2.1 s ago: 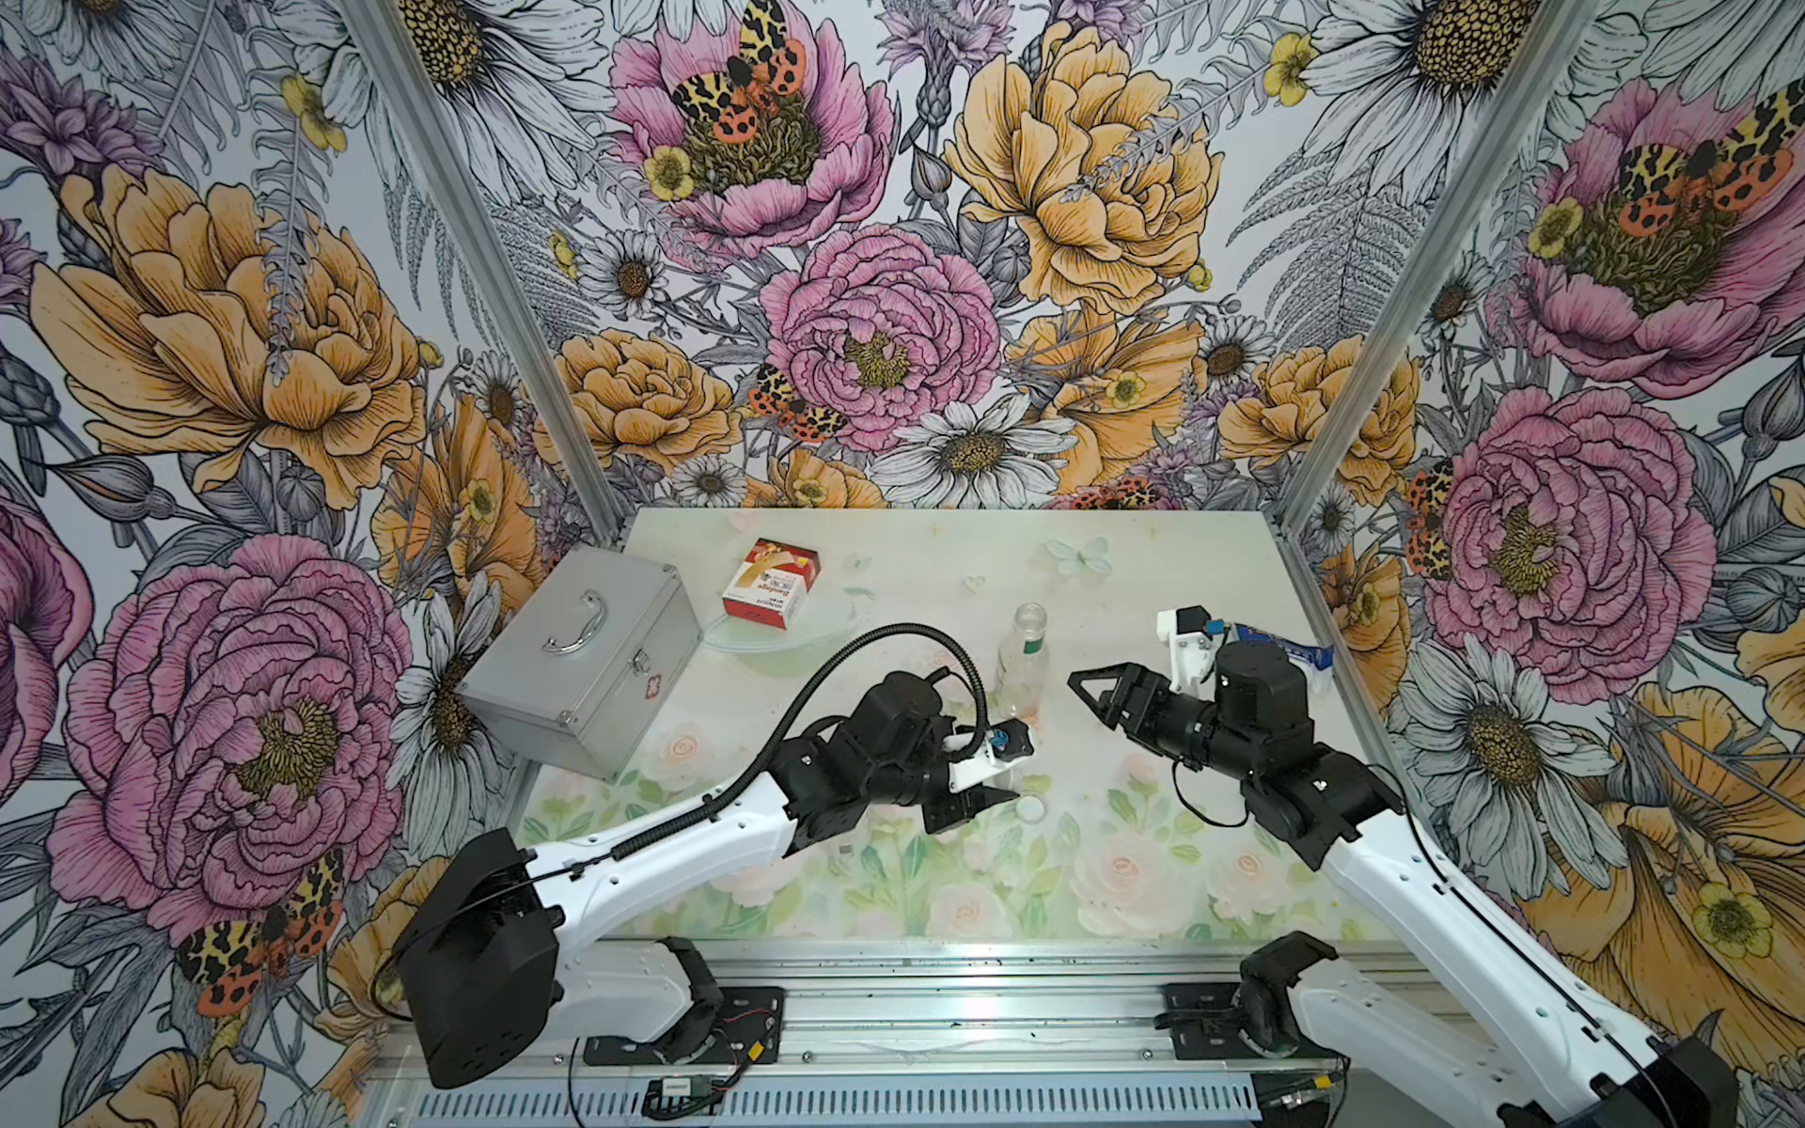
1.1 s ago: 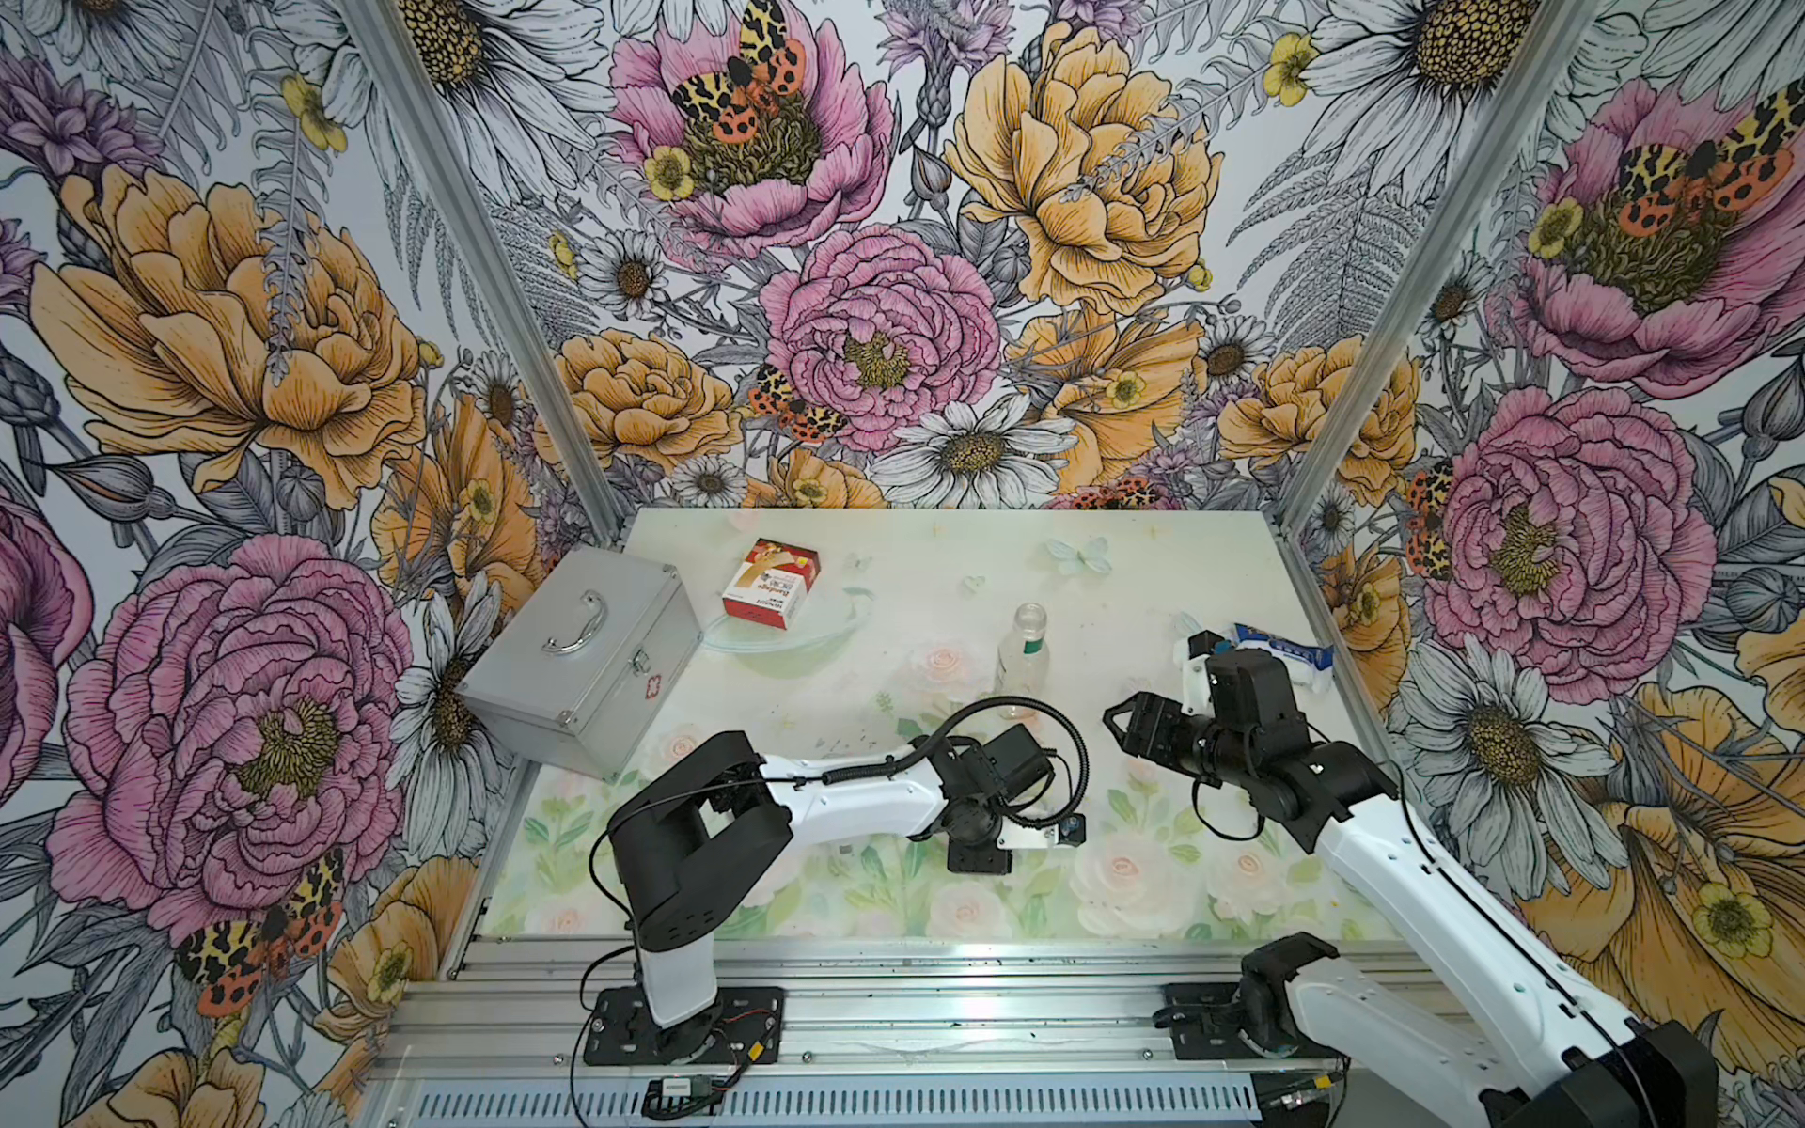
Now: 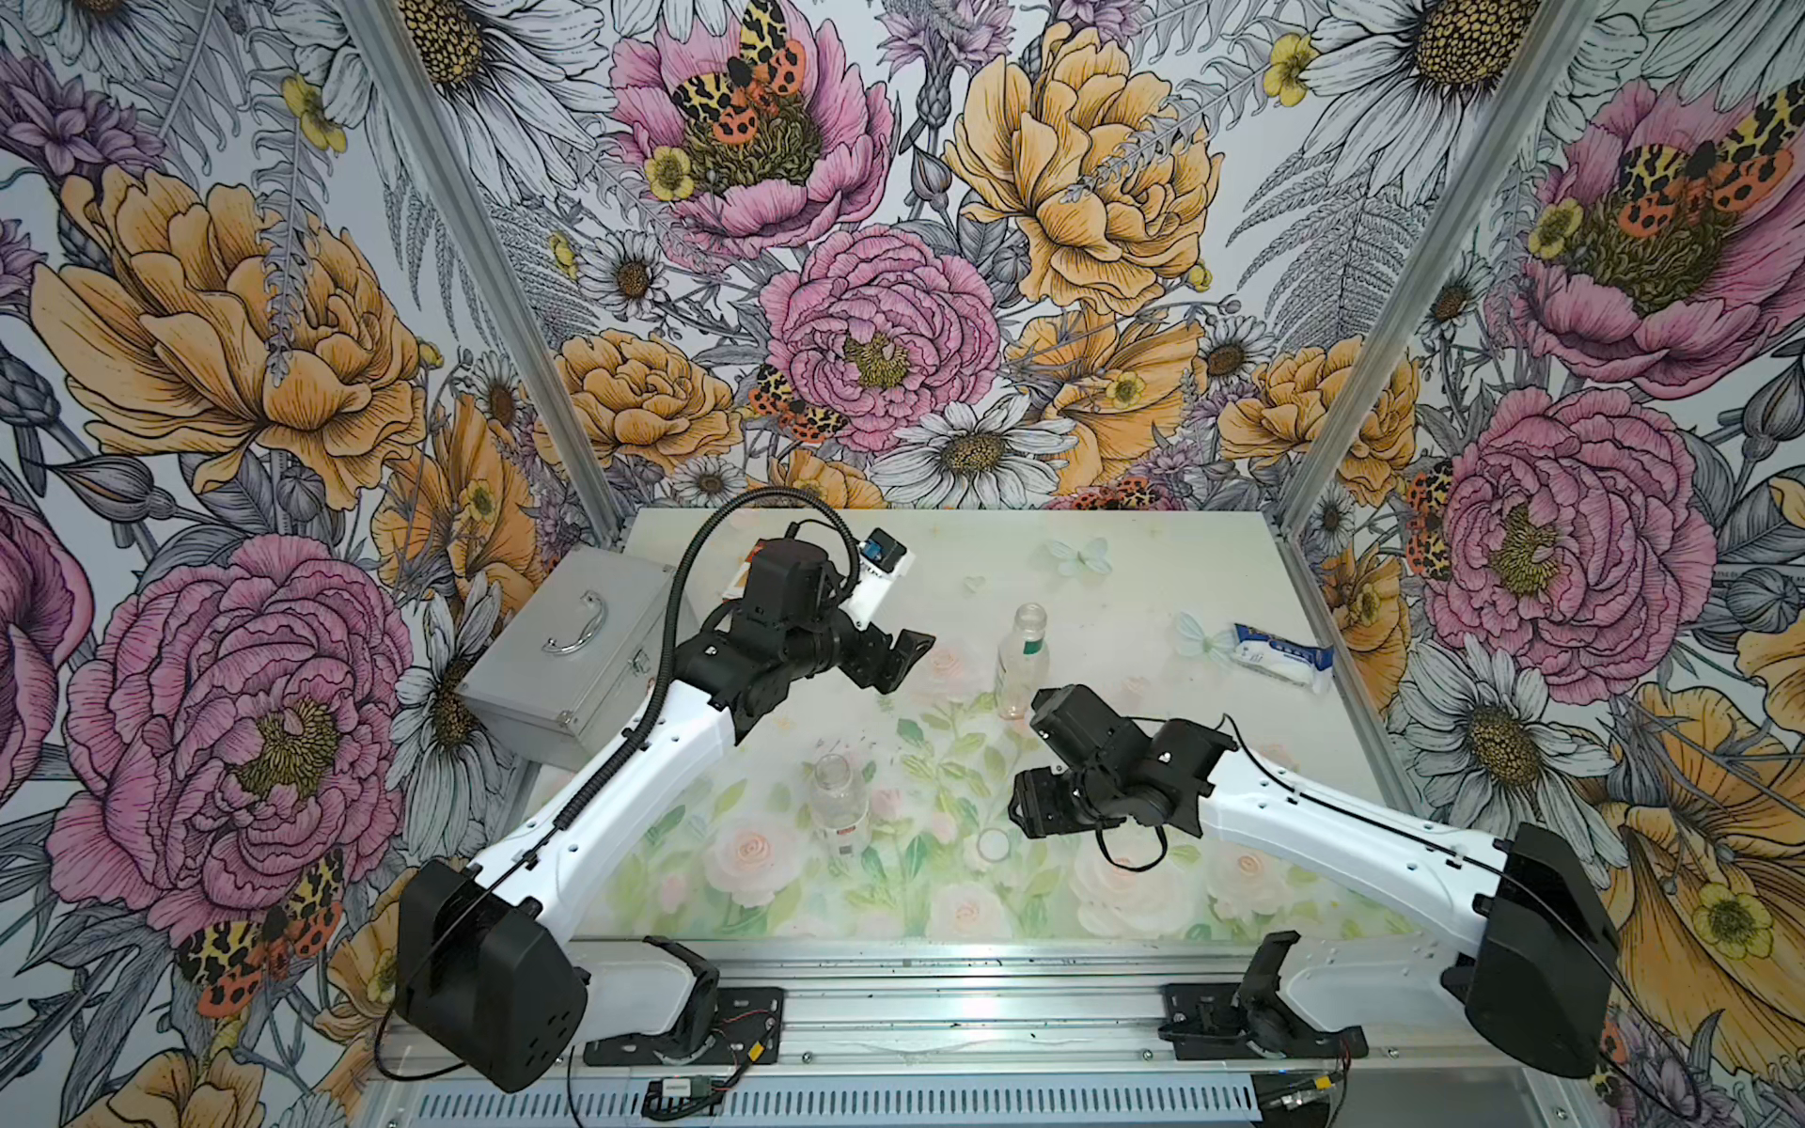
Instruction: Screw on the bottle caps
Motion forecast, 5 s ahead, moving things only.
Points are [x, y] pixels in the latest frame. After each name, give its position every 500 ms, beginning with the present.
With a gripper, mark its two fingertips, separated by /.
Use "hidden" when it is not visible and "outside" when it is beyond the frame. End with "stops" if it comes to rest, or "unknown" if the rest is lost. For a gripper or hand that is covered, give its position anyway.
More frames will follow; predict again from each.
robot's left gripper: [879, 599]/[930, 641] [806, 584]/[874, 593] [775, 597]/[842, 590] [776, 606]/[843, 600] [781, 616]/[848, 611] [819, 616]/[886, 626] [906, 612]/[962, 653] [966, 614]/[1006, 671] [997, 624]/[1028, 682] [1020, 642]/[1033, 671] [1044, 663]/[1054, 695]
robot's right gripper: [1011, 813]/[1053, 807] [974, 849]/[1010, 829] [979, 854]/[1010, 826] [990, 858]/[1014, 833] [988, 848]/[1009, 828] [1010, 736]/[1035, 723] [1043, 629]/[1071, 622] [1029, 615]/[1057, 608] [1031, 618]/[1058, 608] [1038, 616]/[1064, 606] [1052, 631]/[1079, 621]

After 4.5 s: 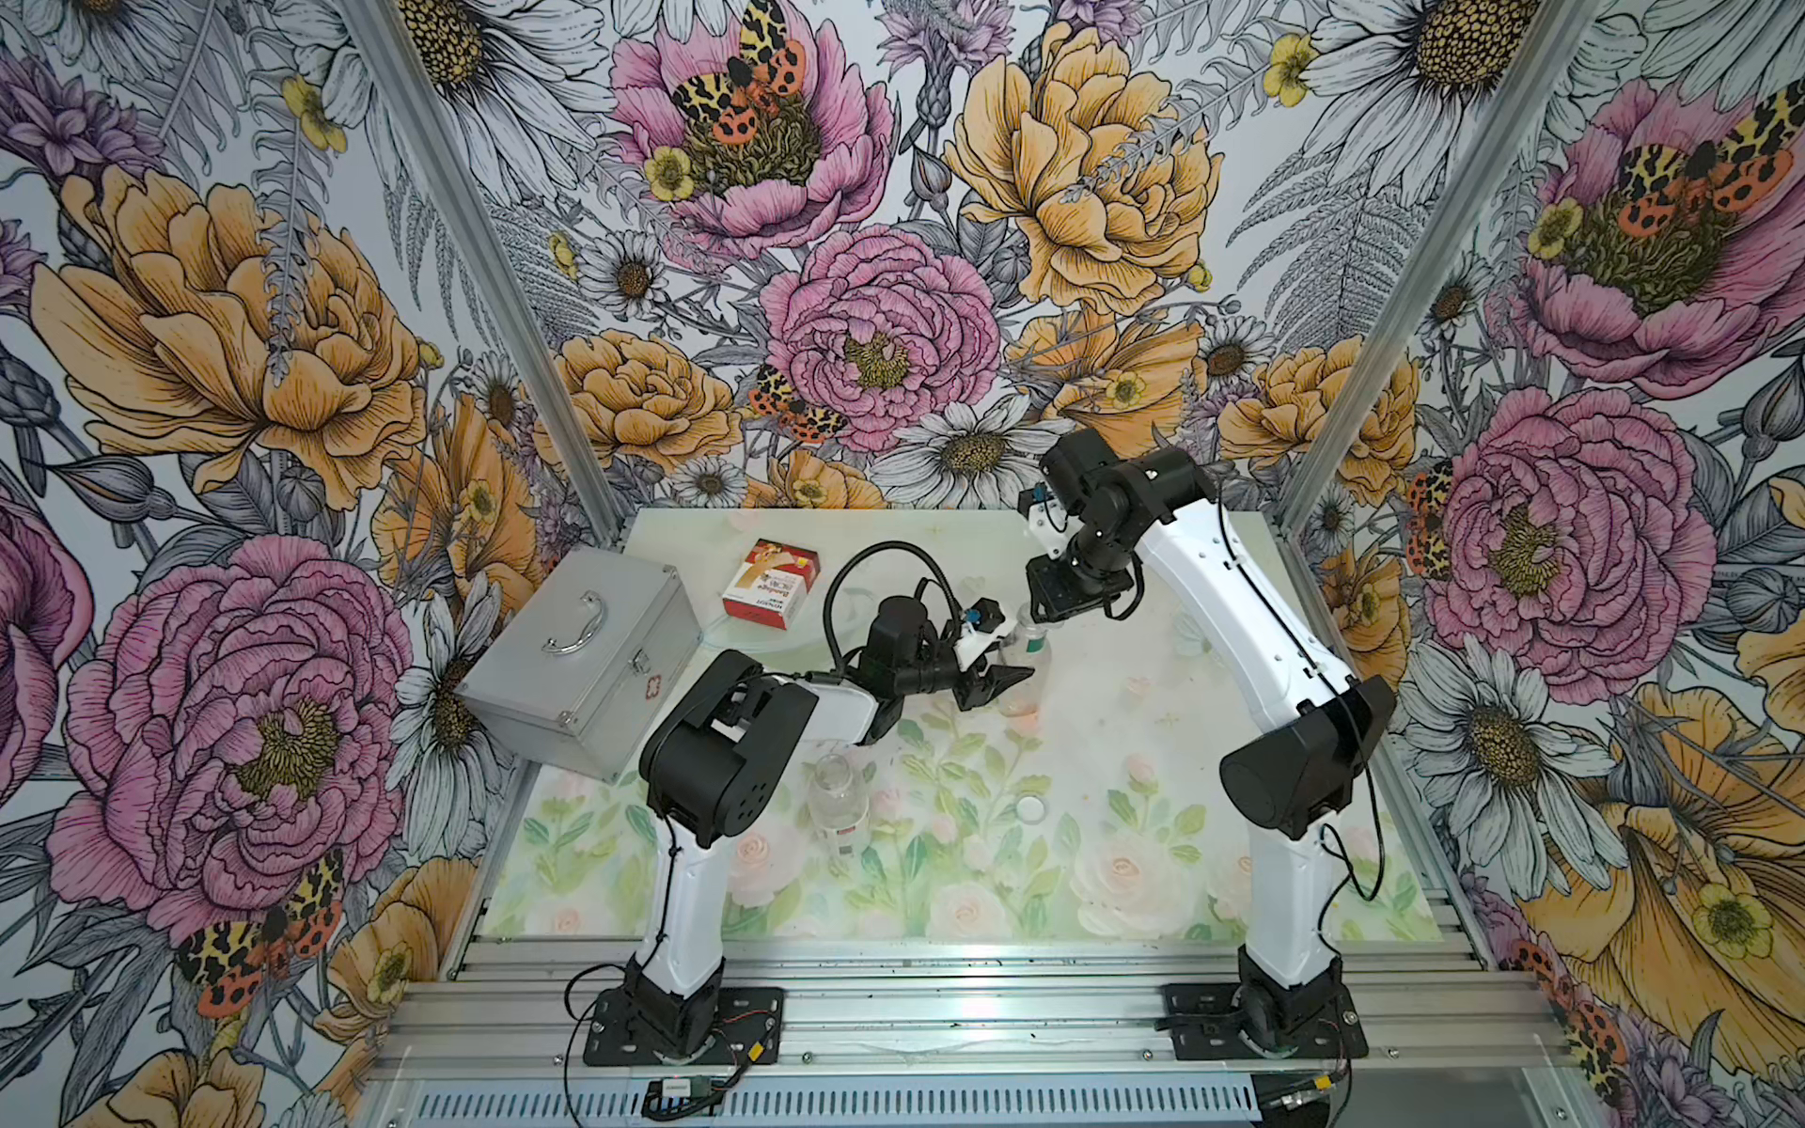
clear bottle with green label: [1021, 663] [1034, 679] [1047, 696] [1057, 698] [1065, 691] [1071, 685] [1070, 681] [1070, 686] [1073, 706] stops
robot's left gripper: [1020, 642]/[1033, 671] [1044, 663]/[1054, 695] [1048, 673]/[1057, 704] [1057, 679]/[1066, 712] [1059, 678]/[1069, 710] [1066, 668]/[1080, 700] [1065, 659]/[1081, 690] [1070, 664]/[1083, 696] [1077, 687]/[1085, 720] stops
robot's right gripper: [1038, 616]/[1064, 607] [1052, 631]/[1079, 621] [1063, 653]/[1090, 643] [1063, 657]/[1090, 646] [1063, 655]/[1092, 647] [1074, 643]/[1106, 649] [1070, 632]/[1116, 646] [1084, 630]/[1127, 622] [1098, 676]/[1124, 643] [1090, 681]/[1111, 647] [1087, 679]/[1101, 657]

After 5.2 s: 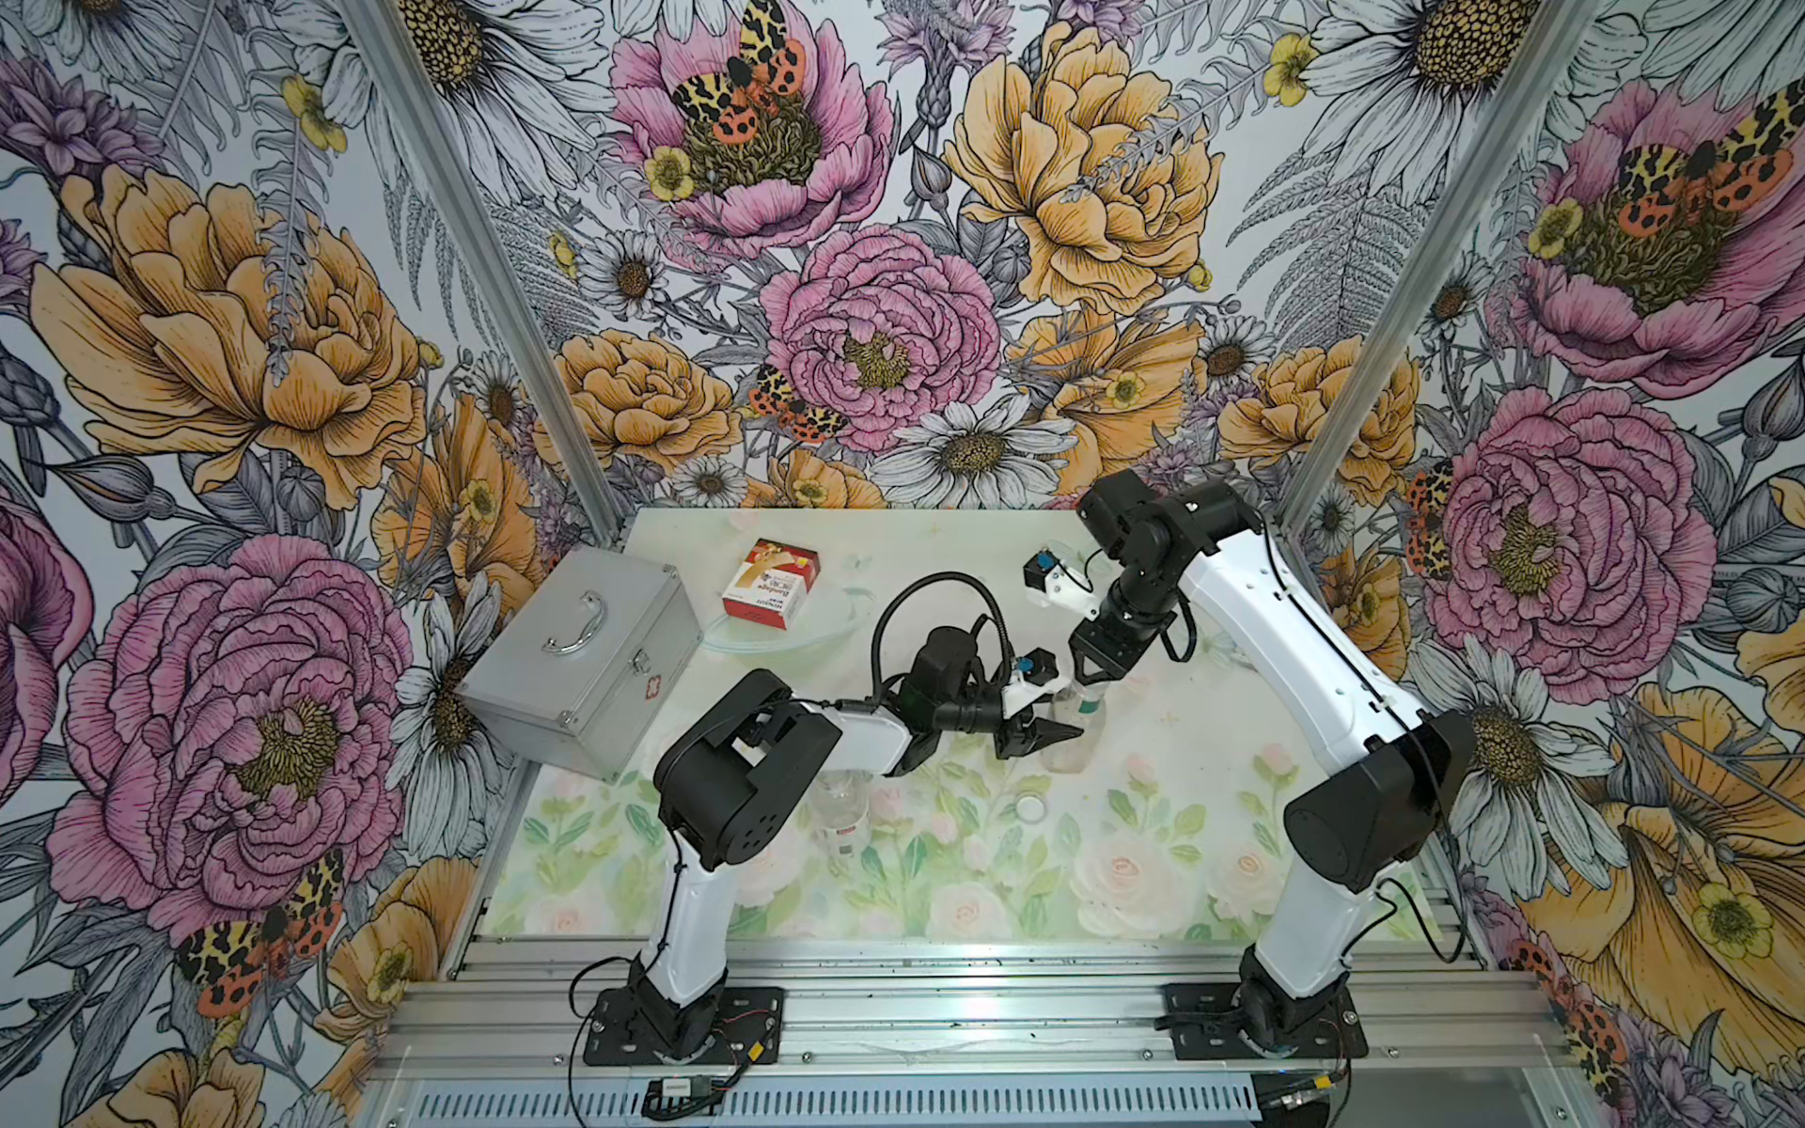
clear bottle with green label: [1072, 713] [1070, 709] [1068, 694] [1066, 671] [1064, 690] [1060, 707] [1058, 712] [1053, 707] [1043, 697] stops
white bottle cap: hidden hidden hidden [1083, 626] [1087, 655] [1087, 678] [1086, 685] [1077, 677] hidden hidden hidden
robot's left gripper: [1075, 698]/[1082, 732] [1069, 698]/[1078, 730] [1063, 677]/[1077, 708] [1067, 647]/[1084, 679] [1060, 671]/[1071, 707] [1052, 693]/[1056, 730] [1051, 694]/[1054, 732] [1052, 693]/[1055, 732] [1041, 682]/[1049, 718] [1041, 676]/[1054, 712] [1049, 655]/[1063, 691]
robot's right gripper: [1084, 678]/[1099, 659] [1075, 673]/[1097, 661] [1077, 665]/[1102, 665] [1086, 657]/[1115, 662] [1095, 637]/[1133, 636] [1081, 691]/[1091, 639] [1088, 718]/[1087, 665] [1080, 701]/[1082, 670] [1057, 678]/[1077, 657] [1059, 663]/[1088, 662] [1058, 671]/[1101, 669]

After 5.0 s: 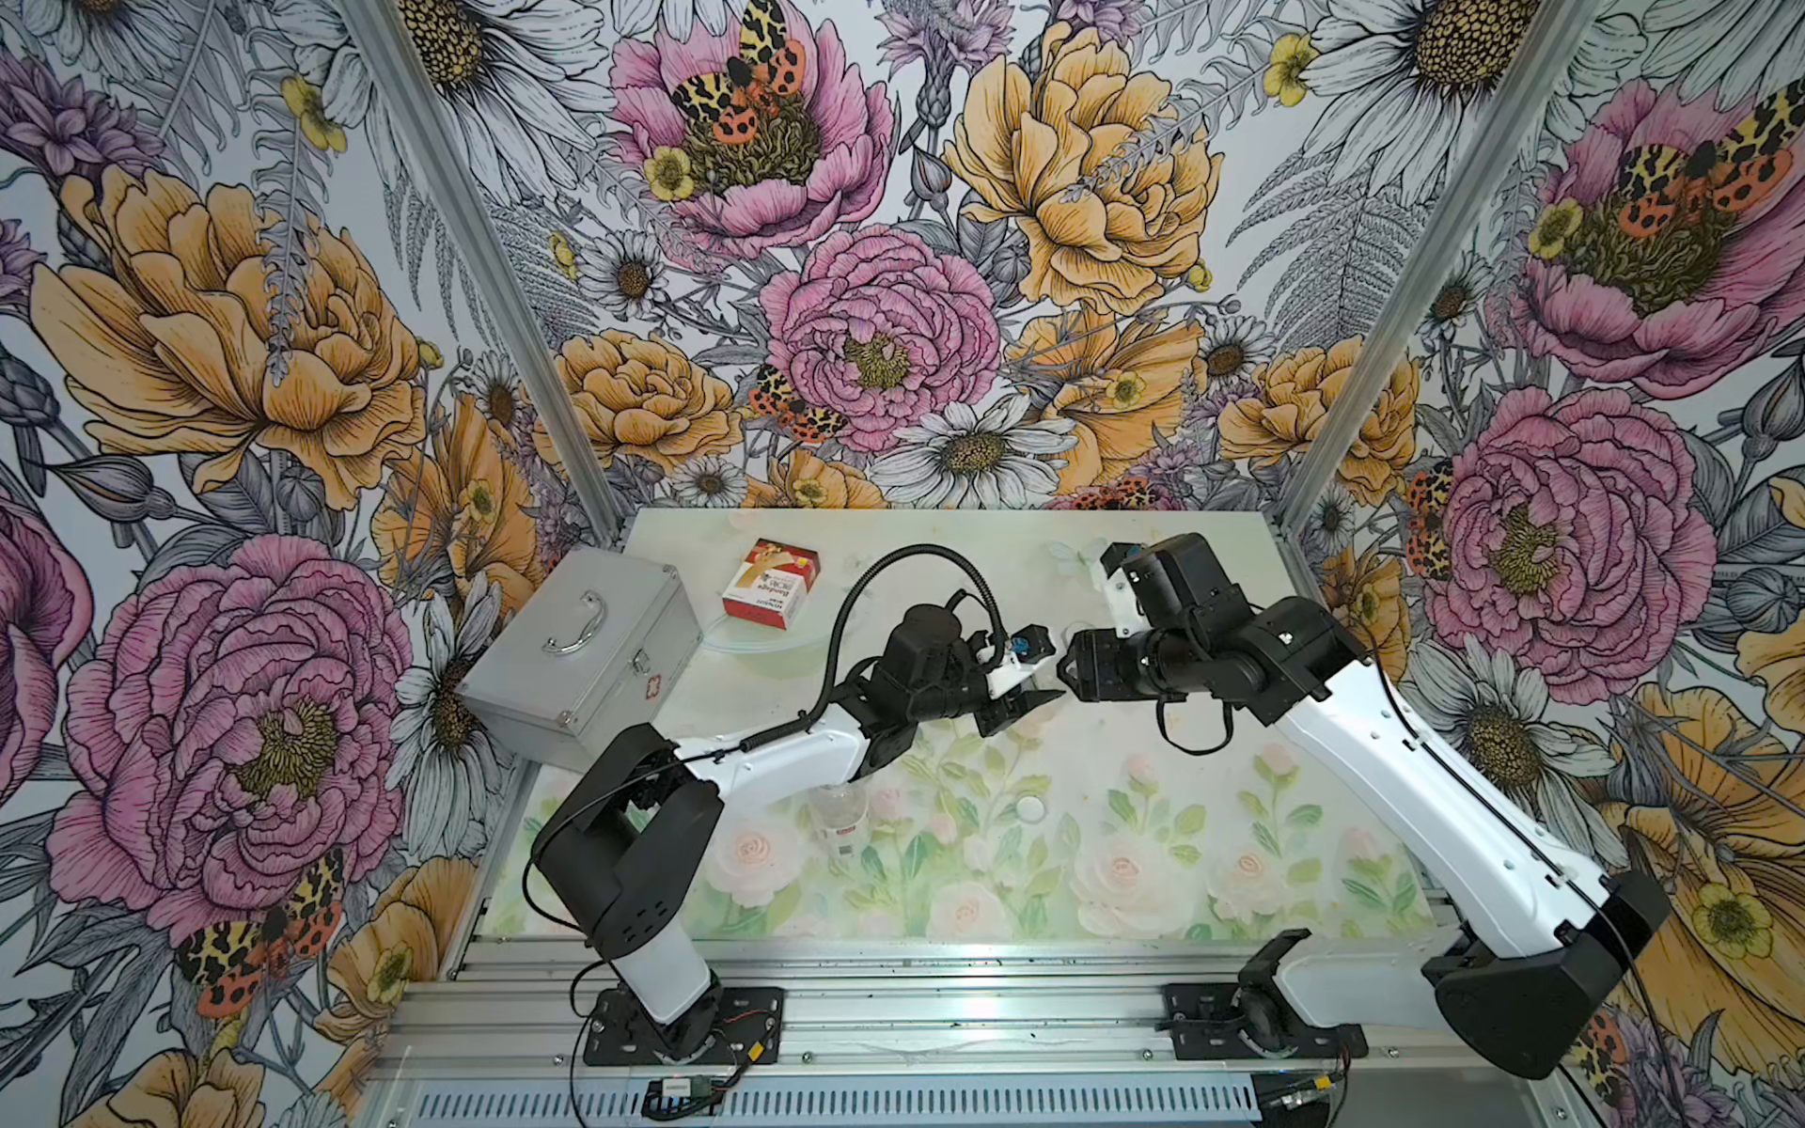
robot's right gripper: [1058, 671]/[1101, 669] [1078, 684]/[1119, 651] [1063, 695]/[1078, 634] [1058, 696]/[1065, 631] [1052, 688]/[1068, 631] [1035, 677]/[1053, 623] [1032, 691]/[1056, 635] [1057, 686]/[1086, 627] [1056, 647]/[1093, 595] [1015, 642]/[1058, 597] [1052, 668]/[1091, 611]

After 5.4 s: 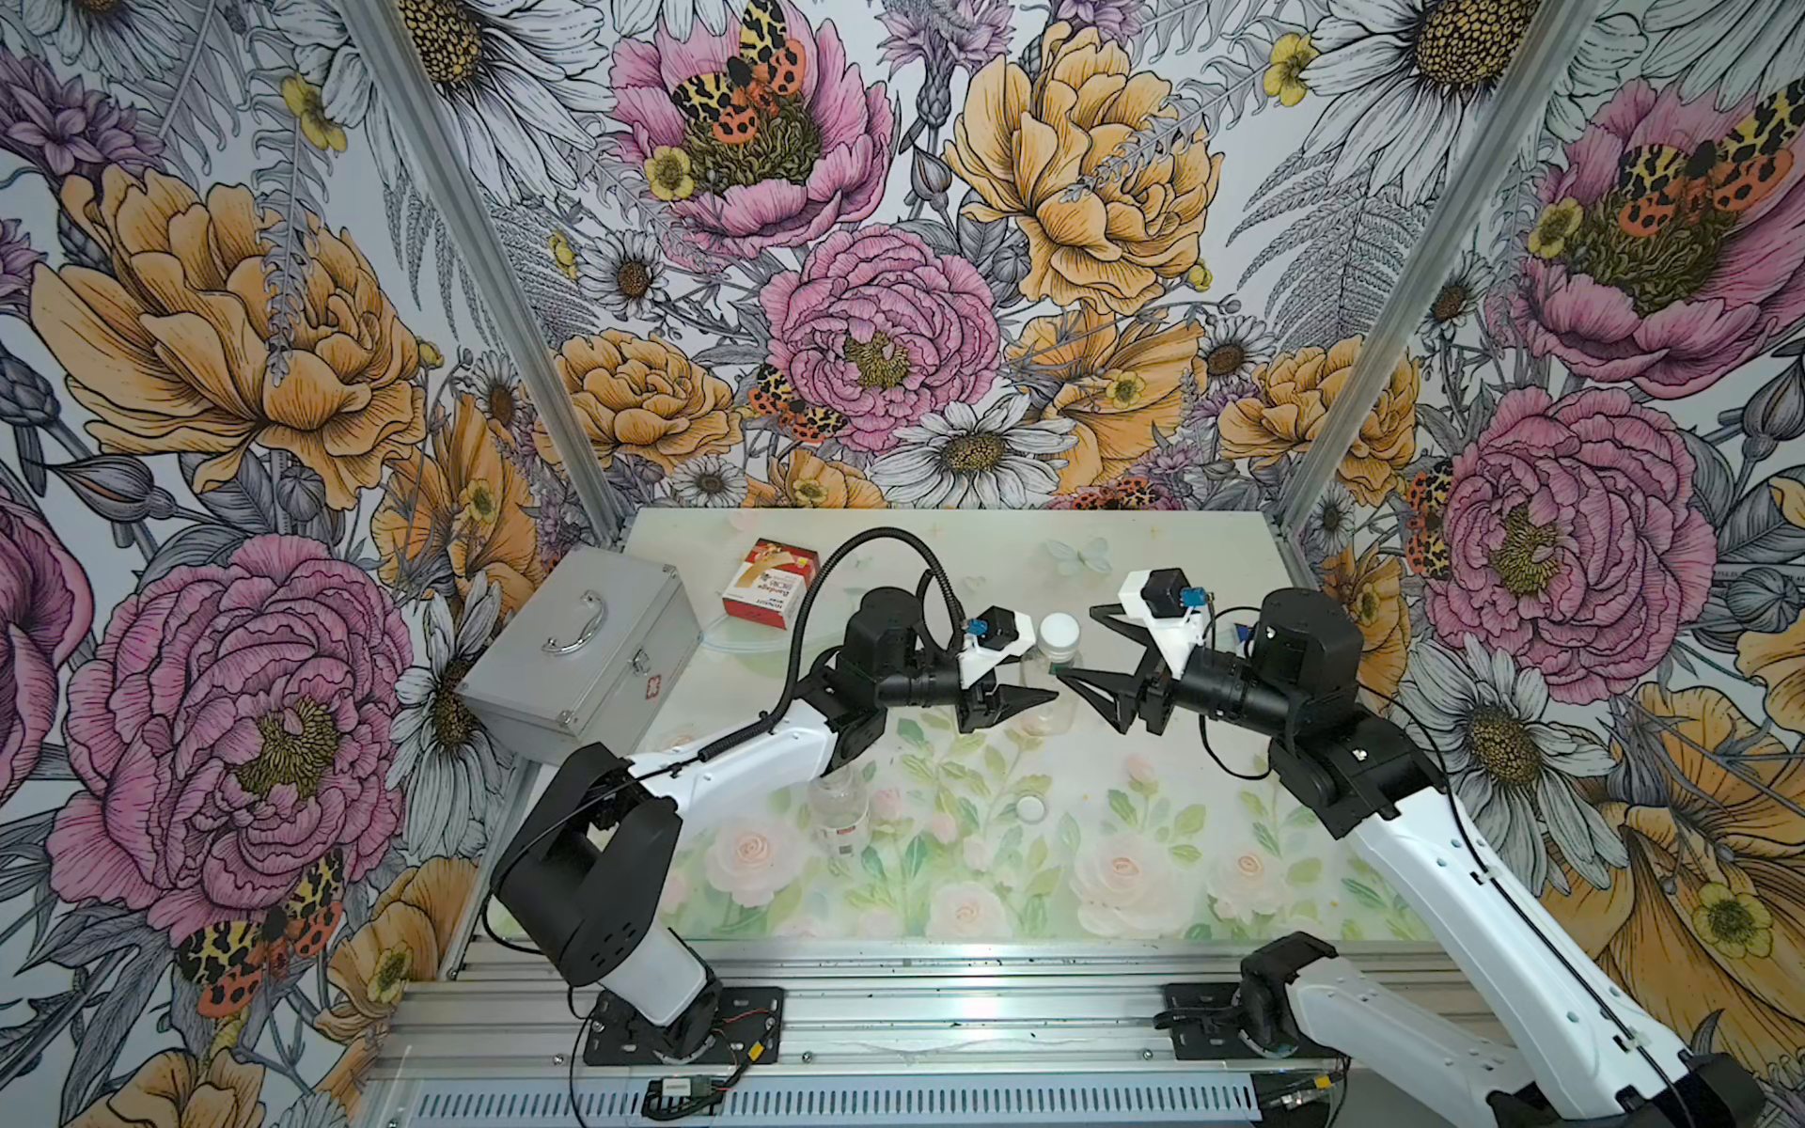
robot's right gripper: [1057, 671]/[1089, 615] [1052, 646]/[1086, 597] [1022, 638]/[1058, 595] [1064, 651]/[1099, 599] [1050, 639]/[1082, 597] [1033, 641]/[1064, 603] [1080, 665]/[1094, 609] [1066, 659]/[1075, 605] [1053, 673]/[1057, 621] [1036, 657]/[1042, 626] [1018, 594]/[1044, 578]

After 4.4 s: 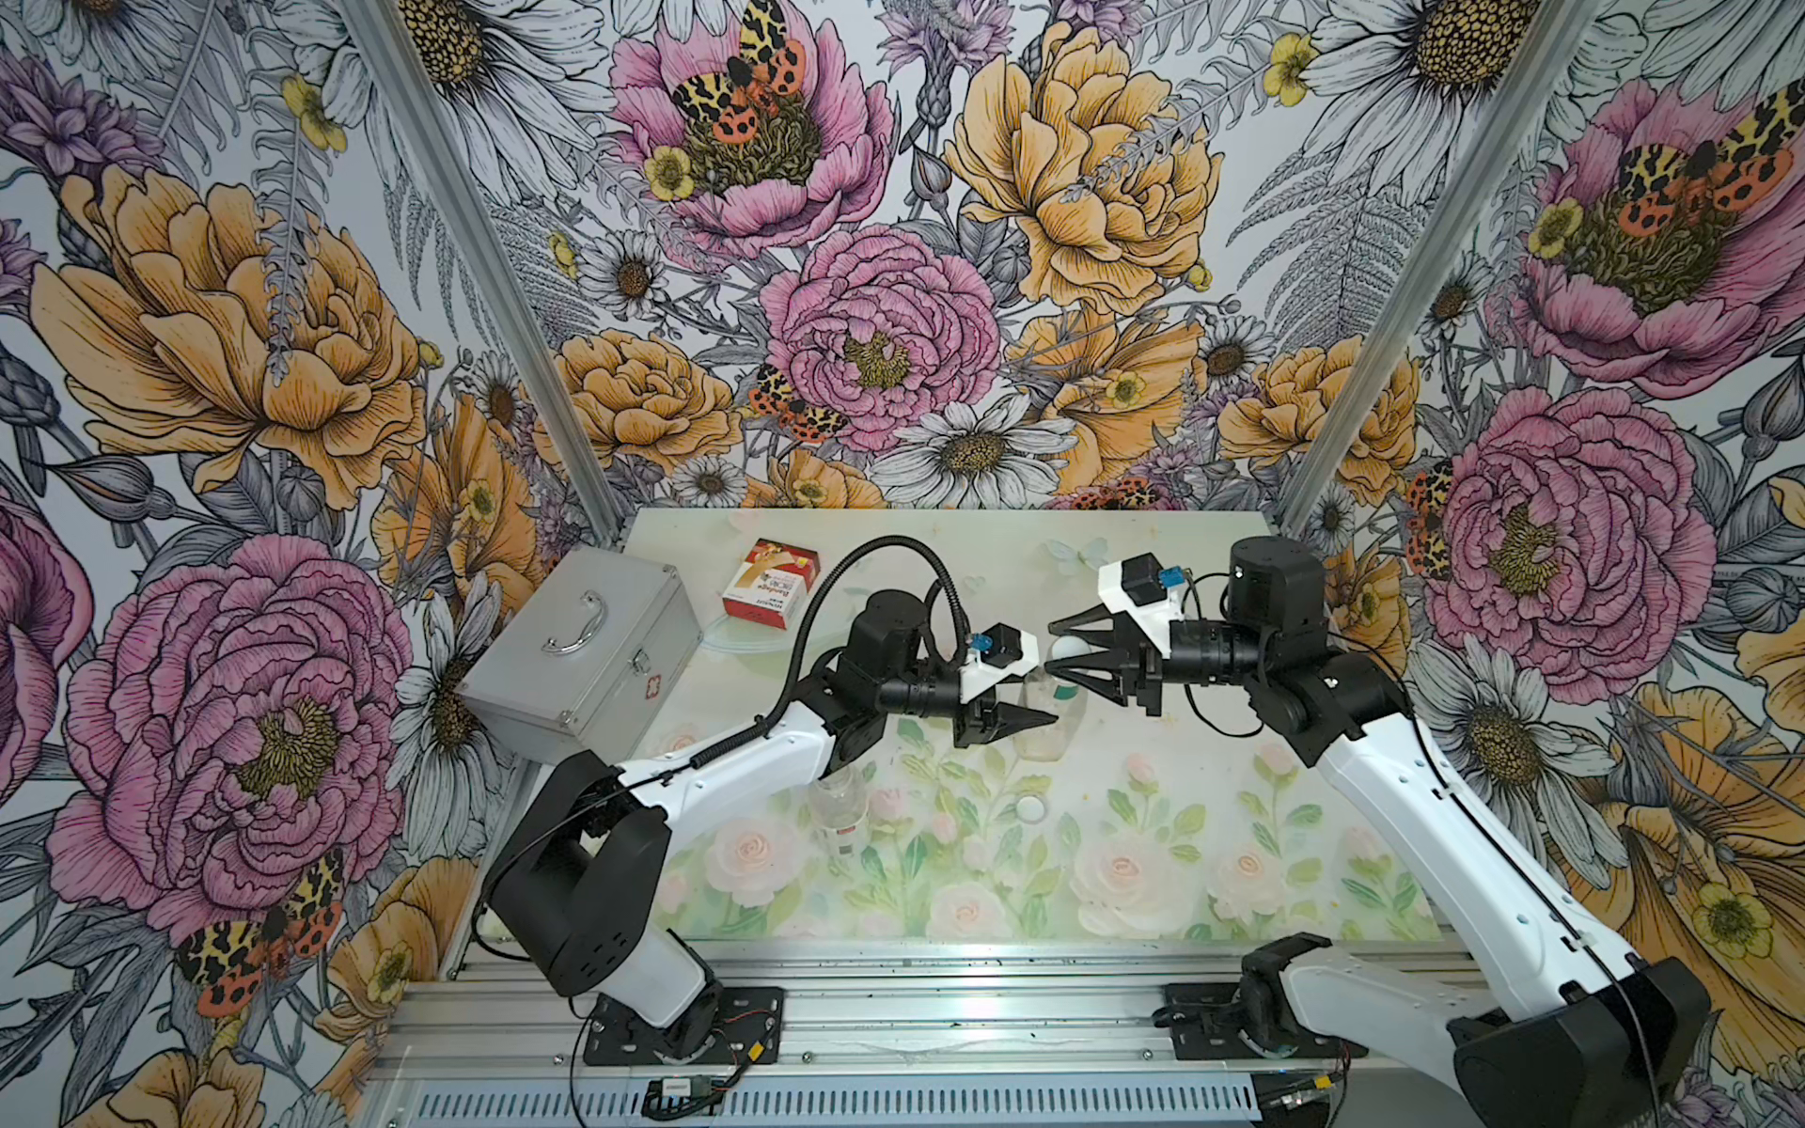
clear bottle with green label: [1049, 702] [1048, 685] [1047, 667] [1074, 672] [1121, 692] [1165, 711] [1163, 721] stops
white bottle cap: [1069, 654] hidden hidden hidden hidden [1184, 666] [1186, 677] [1187, 685] [1187, 685] [1187, 685] hidden
robot's left gripper: [1051, 679]/[1055, 718] [1038, 648]/[1054, 680] [1037, 643]/[1057, 671] [1015, 608]/[1036, 635] [1084, 641]/[1101, 672] [1158, 694]/[1172, 726] [1152, 707]/[1166, 737] [1147, 692]/[1172, 747] [1122, 632]/[1155, 706] [953, 573]/[1014, 634] [789, 627]/[858, 629]
robot's right gripper: [1045, 665]/[1048, 633] [1019, 608]/[1043, 587] [1015, 585]/[1046, 573] [1054, 632]/[1114, 612] [1174, 619]/[1243, 650] [1260, 643]/[1329, 693] [1250, 657]/[1318, 702] [1239, 662]/[1305, 703] [1224, 623]/[1282, 651] [1106, 630]/[1142, 631] [1019, 710]/[1055, 702]

